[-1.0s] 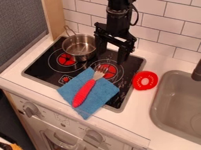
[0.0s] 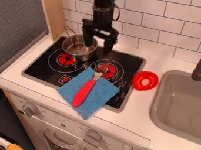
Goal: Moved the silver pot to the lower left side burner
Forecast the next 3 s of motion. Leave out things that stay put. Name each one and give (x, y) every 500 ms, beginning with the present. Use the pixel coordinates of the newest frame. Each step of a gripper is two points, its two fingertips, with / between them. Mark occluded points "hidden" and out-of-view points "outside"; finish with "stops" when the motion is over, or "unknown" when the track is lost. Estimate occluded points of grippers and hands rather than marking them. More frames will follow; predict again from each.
silver pot: (80, 47) (79, 47) (76, 43) (62, 46) (40, 55) (33, 70) (35, 75)
black robot gripper: (88, 46)/(106, 54) (87, 53)/(98, 58) (88, 51)/(93, 53) (75, 51)/(79, 53) (54, 60)/(59, 61) (48, 77)/(54, 79) (50, 82)/(55, 84)

